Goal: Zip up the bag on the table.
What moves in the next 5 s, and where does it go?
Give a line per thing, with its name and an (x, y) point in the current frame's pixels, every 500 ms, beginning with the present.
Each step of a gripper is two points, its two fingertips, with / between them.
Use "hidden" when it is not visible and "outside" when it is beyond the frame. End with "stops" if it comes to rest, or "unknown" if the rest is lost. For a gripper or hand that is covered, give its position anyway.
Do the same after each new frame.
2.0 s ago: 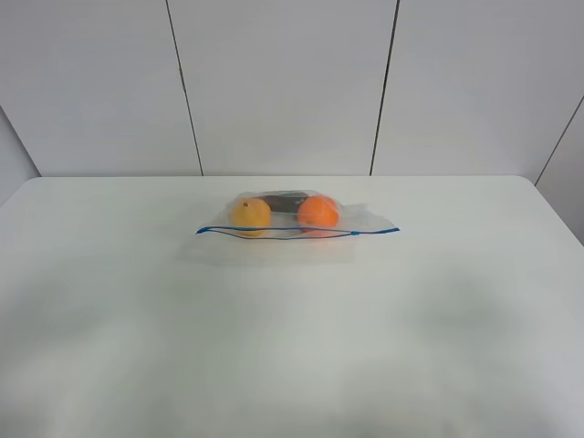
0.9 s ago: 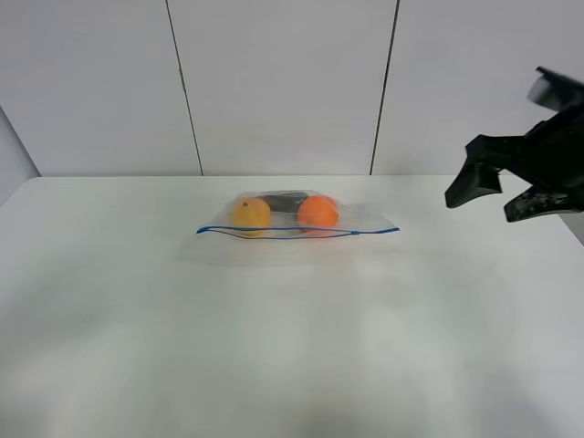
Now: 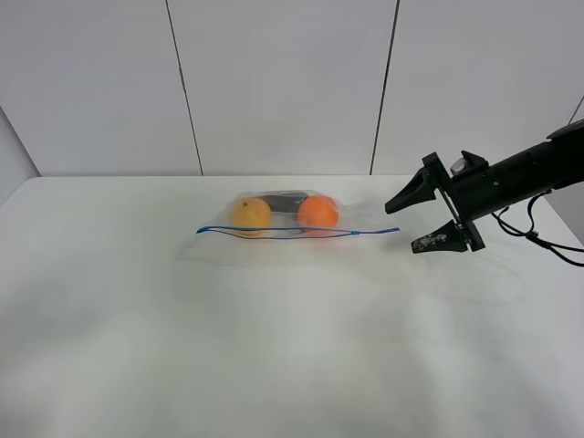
clear zip bag with blue zipper and fruit inside: (290, 222) (290, 222) (290, 222) (290, 222) (290, 222) (289, 222) (284, 224) (280, 225) (277, 226) stops
right gripper: (387, 212)/(413, 252) (376, 211)/(397, 242) (376, 214)/(391, 238) (374, 218)/(384, 235) (374, 221)/(379, 231) (373, 222)/(377, 230) (364, 226)/(367, 234) (355, 227)/(358, 234) (346, 226)/(350, 234) (340, 225)/(344, 233) (340, 225)/(344, 233)

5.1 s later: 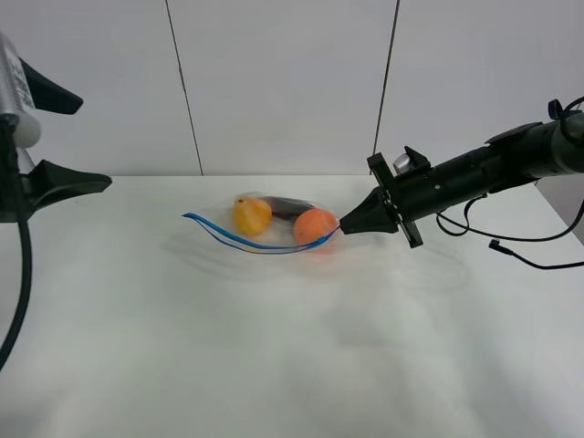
left gripper: (83, 102)/(111, 182) (194, 117)/(215, 191) (288, 201)/(305, 259) (325, 231)/(337, 270) (329, 235)/(337, 254) (328, 238)/(333, 256) (332, 233)/(337, 244) (333, 234)/(336, 239) (331, 234)/(333, 238) (328, 234)/(330, 238) (304, 222)/(305, 226)

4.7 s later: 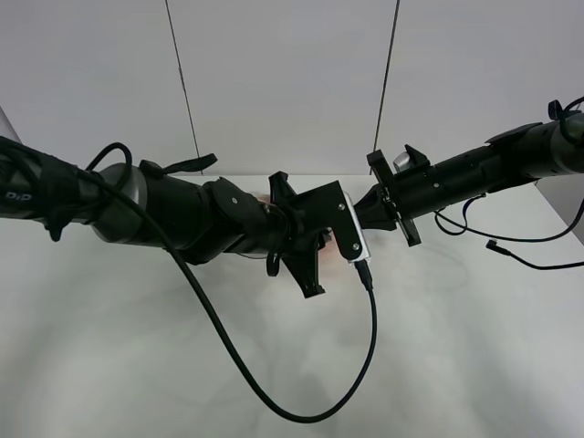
clear zip bag with blue zipper and fruit inside: (275, 226) (274, 222) (274, 217) (273, 214) (273, 215) stops
left gripper: (328, 234)/(329, 237) (290, 216)/(292, 219) (251, 198)/(252, 202) (213, 190)/(213, 195) (190, 189)/(188, 197) (167, 188)/(163, 199) (157, 201)/(140, 214) (158, 235)/(113, 248) (125, 266)/(64, 269) (92, 291)/(20, 292) outside

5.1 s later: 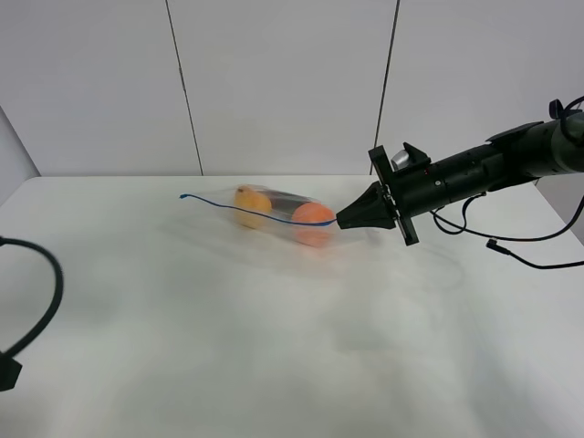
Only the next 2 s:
right gripper: (336, 218)/(340, 227) (345, 217)/(355, 226) (388, 211)/(429, 218) (424, 217)/(479, 218) (474, 259)/(543, 254)

